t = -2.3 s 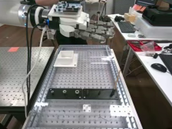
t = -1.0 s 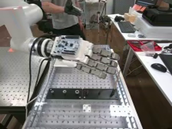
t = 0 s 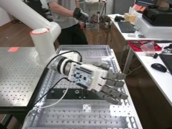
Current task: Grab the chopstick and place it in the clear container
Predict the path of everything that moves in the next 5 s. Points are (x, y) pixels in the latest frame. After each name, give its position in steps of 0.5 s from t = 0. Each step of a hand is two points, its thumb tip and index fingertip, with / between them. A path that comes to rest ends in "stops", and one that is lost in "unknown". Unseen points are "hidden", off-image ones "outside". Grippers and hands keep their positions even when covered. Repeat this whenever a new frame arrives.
five-fingered robot hand: (109, 67)/(126, 76) (112, 67)/(126, 76) (115, 68)/(127, 76) (115, 67)/(127, 75) (115, 67)/(125, 74) (115, 67)/(125, 74) (116, 68)/(125, 74) (116, 69)/(126, 74) (117, 70)/(126, 75) stops
gloved human hand: (83, 11)/(89, 17) (84, 12)/(90, 17) (86, 13)/(90, 17) (86, 14)/(91, 17) (87, 14)/(91, 17) stops

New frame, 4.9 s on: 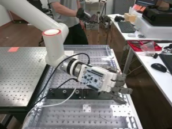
five-fingered robot hand: (116, 71)/(125, 75) (117, 72)/(124, 75) (118, 72)/(125, 76) (118, 69)/(131, 76) (112, 67)/(126, 74) (111, 68)/(123, 74) (112, 71)/(123, 77) (115, 72)/(122, 76) (115, 72)/(120, 75) (115, 73)/(119, 74) (115, 73)/(119, 75)
gloved human hand: (88, 15)/(91, 17) (89, 14)/(91, 17) (89, 14)/(92, 17) (87, 13)/(92, 17) (85, 13)/(90, 16) (85, 13)/(90, 17) (87, 14)/(91, 18) (89, 15)/(92, 18) stops

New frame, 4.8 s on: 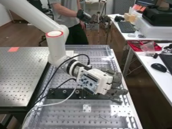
wooden chopstick: (115, 82) (115, 82) (115, 81) (118, 79) (120, 71) (119, 60) (110, 49) (102, 40) (97, 38) (96, 40) (98, 44)
five-fingered robot hand: (115, 73)/(119, 74) (115, 73)/(119, 75) (115, 73)/(119, 75) (119, 70)/(123, 72) (123, 61)/(128, 63) (124, 48)/(130, 49) (115, 36)/(121, 34) (107, 29)/(110, 27) (103, 29)/(106, 28) (101, 32)/(104, 32) (103, 38)/(106, 37)
gloved human hand: (89, 16)/(91, 18) (89, 16)/(91, 17) (90, 15)/(92, 17) (90, 12)/(93, 15) (90, 8)/(92, 10) (88, 3)/(91, 6) outside outside outside outside (88, 3)/(90, 6)

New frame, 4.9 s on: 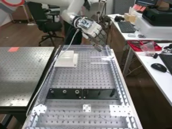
wooden chopstick: (98, 42) (98, 49) (97, 51) (98, 52) (99, 53) (99, 54) (98, 57) (98, 60) stops
five-fingered robot hand: (103, 36)/(106, 35) (102, 43)/(105, 42) (102, 46)/(105, 45) (102, 47)/(105, 46) (102, 46)/(106, 46) (102, 44)/(108, 45) (103, 40)/(111, 43) (103, 36)/(114, 41) (103, 30)/(115, 34) (103, 23)/(117, 26) (102, 19)/(117, 20)

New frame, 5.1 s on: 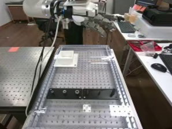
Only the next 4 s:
five-fingered robot hand: (102, 18)/(117, 19) (99, 11)/(115, 12) (96, 10)/(110, 14) (100, 13)/(116, 17) (104, 16)/(122, 20) (108, 19)/(127, 23) (109, 19)/(128, 25) (110, 17)/(130, 20) (104, 7)/(123, 11)
bare human hand: outside outside outside outside outside (113, 18)/(118, 19) (116, 20)/(121, 21) outside outside

